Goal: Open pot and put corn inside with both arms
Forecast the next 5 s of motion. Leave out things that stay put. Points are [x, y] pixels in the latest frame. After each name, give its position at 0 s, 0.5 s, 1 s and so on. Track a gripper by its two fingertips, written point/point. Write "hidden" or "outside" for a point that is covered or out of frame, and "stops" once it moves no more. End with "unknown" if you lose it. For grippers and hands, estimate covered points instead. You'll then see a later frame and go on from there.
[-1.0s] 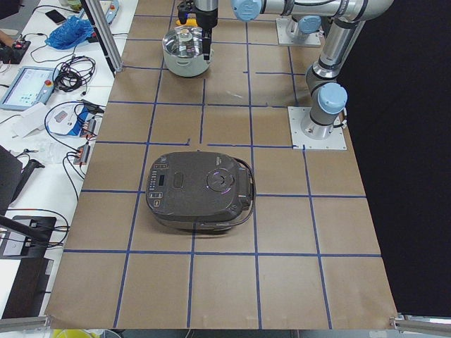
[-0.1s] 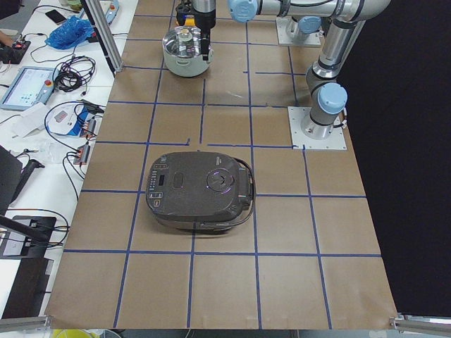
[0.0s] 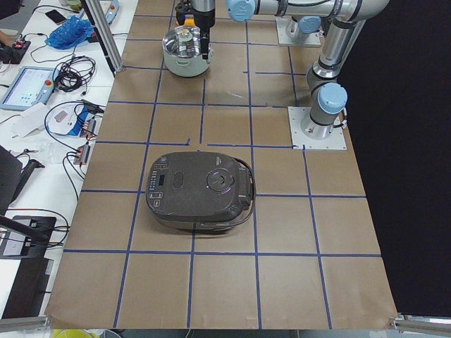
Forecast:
glass pot lid: [185, 41] [185, 41] [185, 41] [185, 41] [185, 39] [184, 34] [182, 30] [175, 59] [168, 87] [169, 107] [173, 119]
yellow corn cob: [187, 23] [187, 23] [187, 23] [187, 23] [186, 21] [185, 13] [183, 5] hidden hidden hidden [184, 48]
left gripper: [204, 58]/[204, 54] [199, 39]/[199, 34] [195, 39]/[195, 34] [190, 38]/[190, 33] [186, 36]/[186, 31] [185, 30]/[185, 26] [183, 25]/[183, 21] [174, 54]/[174, 49] [165, 83]/[166, 78] [166, 103]/[167, 98] [169, 116]/[170, 110]
right gripper: outside outside outside outside [185, 23]/[185, 19] [184, 15]/[184, 12] [182, 7]/[182, 3] [181, 18]/[181, 14] [181, 30]/[181, 26] [180, 41]/[180, 37] [179, 49]/[180, 45]

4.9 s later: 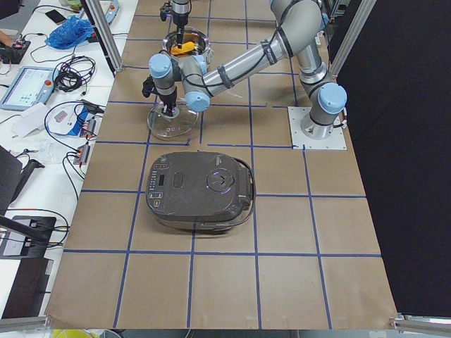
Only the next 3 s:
left gripper: [169, 115]/[170, 111] [168, 116]/[169, 110] [168, 106]/[169, 100] [171, 74]/[173, 68] [182, 65]/[183, 59] [193, 56]/[193, 51] [200, 50]/[200, 44]

